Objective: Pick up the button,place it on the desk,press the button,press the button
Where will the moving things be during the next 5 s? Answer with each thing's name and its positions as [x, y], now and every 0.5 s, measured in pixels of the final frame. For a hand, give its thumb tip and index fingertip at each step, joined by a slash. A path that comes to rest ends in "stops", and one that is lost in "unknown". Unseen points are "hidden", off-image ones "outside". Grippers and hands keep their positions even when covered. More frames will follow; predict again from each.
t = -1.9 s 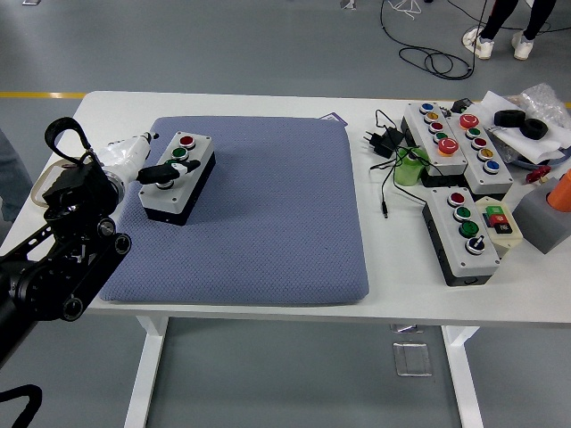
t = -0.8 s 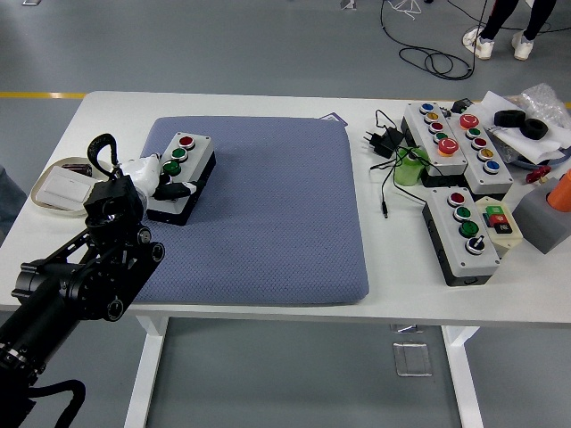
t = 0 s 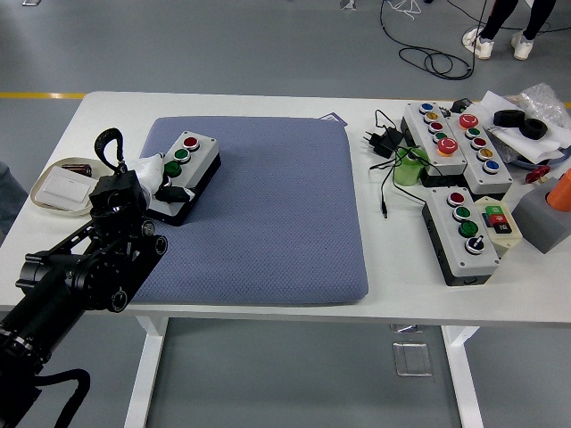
grey control box with red and green buttons: [180, 178] [178, 179] [177, 176] [207, 168] [234, 178] [250, 204] [254, 213] [249, 211] [246, 212] [241, 215] [237, 217]
white and black robot hand: [198, 193]/[165, 155] [195, 192]/[162, 158] [194, 187]/[161, 153] [214, 184]/[195, 142] [232, 197]/[228, 149] [242, 222]/[253, 174] [243, 230]/[262, 183] [239, 227]/[255, 181] [235, 229]/[253, 181] [226, 236]/[250, 181] [225, 229]/[250, 166]

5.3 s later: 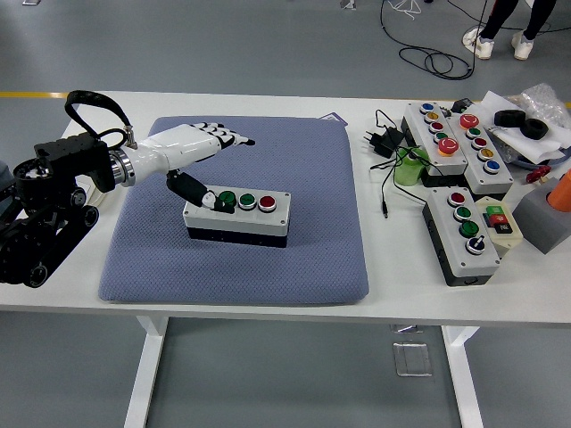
white and black robot hand: [233, 210]/[253, 143] [250, 191]/[258, 145] [257, 188]/[256, 168] [237, 204]/[257, 187] [229, 197]/[255, 190] [226, 198]/[248, 195] [227, 200]/[248, 198] [226, 198]/[249, 196] [233, 192]/[258, 188] [249, 201]/[271, 198] [248, 201]/[270, 200]

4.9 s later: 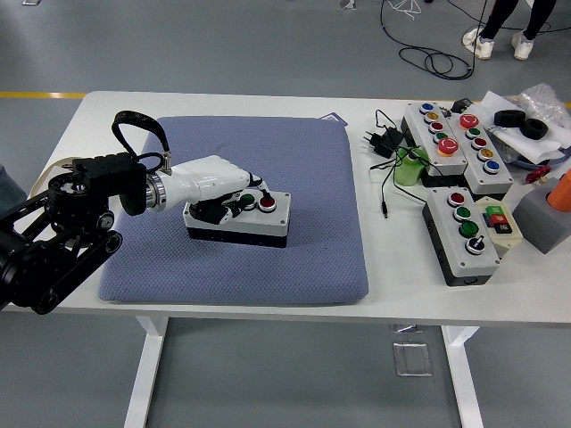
white and black robot hand: [248, 202]/[269, 200] [250, 200]/[271, 201] [247, 207]/[266, 204] [233, 151]/[253, 136] [191, 64]/[185, 47] [95, 45]/[115, 55] [61, 53]/[87, 62] [47, 51]/[75, 58] [48, 67]/[76, 73] [43, 69]/[70, 75] [30, 63]/[59, 69]

